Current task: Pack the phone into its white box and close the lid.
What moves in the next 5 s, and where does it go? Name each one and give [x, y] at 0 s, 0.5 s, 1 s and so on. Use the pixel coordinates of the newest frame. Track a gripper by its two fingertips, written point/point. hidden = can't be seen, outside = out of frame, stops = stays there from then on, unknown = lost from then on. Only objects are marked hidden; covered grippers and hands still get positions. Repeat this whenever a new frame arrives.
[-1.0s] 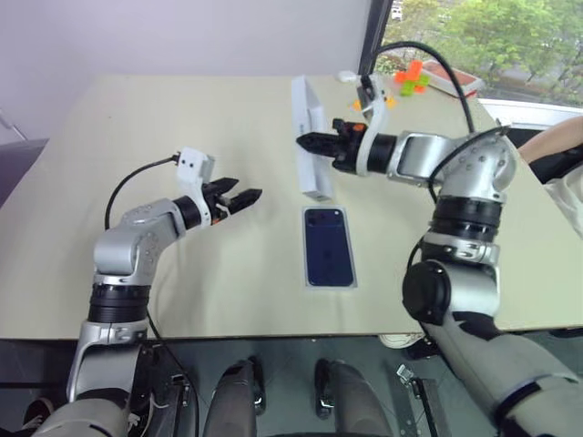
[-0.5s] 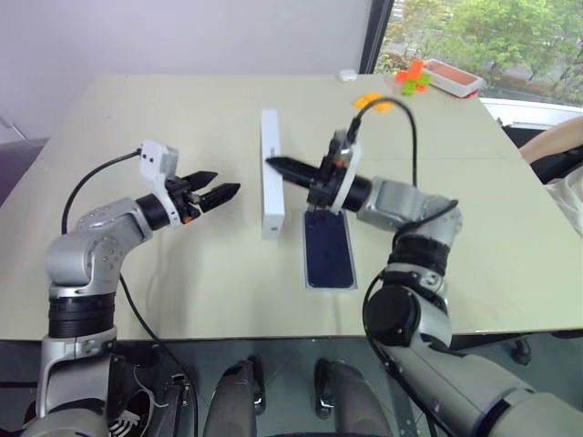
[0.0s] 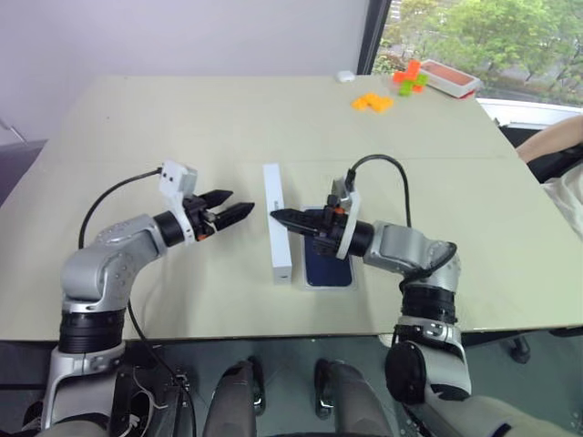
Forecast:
white box lid with phone picture: [278, 224] [288, 228] [298, 232] [316, 238] [321, 241] [325, 243] [329, 243] [337, 241] [332, 244] stops
left gripper: [255, 204]/[233, 192] [270, 209]/[255, 201] [285, 214]/[277, 209] [309, 218]/[305, 215] [291, 228]/[288, 225] [281, 241]/[279, 239] [298, 242]/[295, 239] [305, 235]/[302, 232] [300, 239]/[297, 237] [283, 230]/[281, 229] [311, 206]/[307, 204]
right gripper: [270, 213]/[275, 218] [291, 214]/[296, 218] [313, 214]/[317, 218] [330, 213]/[333, 216] [339, 214]/[342, 214] [347, 218]/[350, 217] [348, 226]/[351, 223] [358, 229]/[360, 227] [353, 233]/[354, 230] [360, 218]/[363, 217] [343, 208]/[345, 207]

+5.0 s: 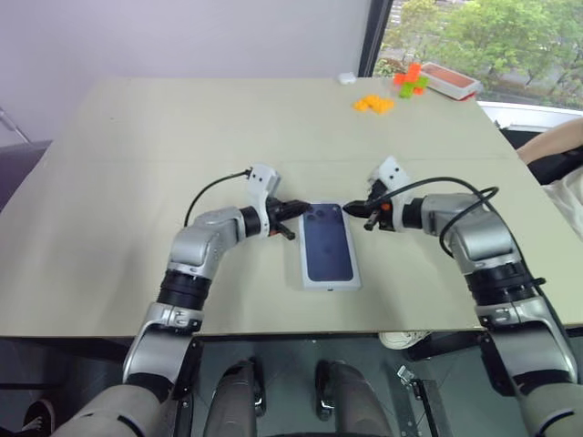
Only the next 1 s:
left gripper: [311, 206]/[307, 204] [297, 251]/[294, 249] [255, 203]/[230, 185]
right gripper: [343, 208]/[345, 207] [345, 249]/[348, 247] [342, 210]/[362, 184]

